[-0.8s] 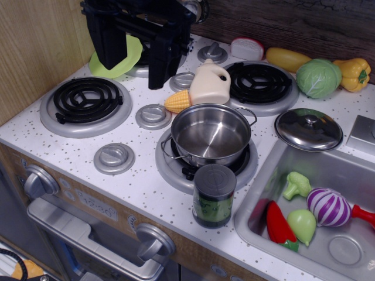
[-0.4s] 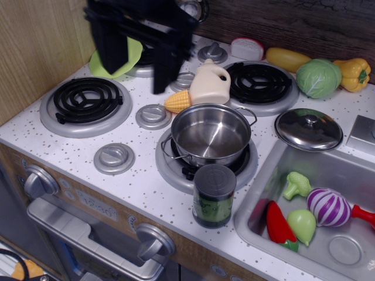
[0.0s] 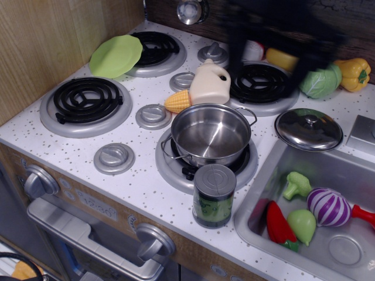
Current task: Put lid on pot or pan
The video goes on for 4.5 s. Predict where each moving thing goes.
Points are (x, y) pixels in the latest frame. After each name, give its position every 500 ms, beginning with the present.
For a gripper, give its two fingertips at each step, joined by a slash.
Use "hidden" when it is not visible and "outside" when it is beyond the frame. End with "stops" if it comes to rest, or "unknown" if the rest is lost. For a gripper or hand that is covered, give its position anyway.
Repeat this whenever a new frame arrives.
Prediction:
steel pot lid: (309, 130) (309, 130) (309, 130) (309, 130) (309, 130) (308, 130) (308, 130) (295, 107) (262, 88) (223, 93)
black robot gripper: (234, 75)/(285, 96) (278, 92)/(324, 109) (301, 106)/(342, 120) (293, 115)/(330, 128) (290, 121)/(321, 133) (294, 122)/(316, 130) (299, 124)/(312, 128) (288, 99)/(301, 104) (257, 78)/(272, 85) (216, 83)/(232, 90)

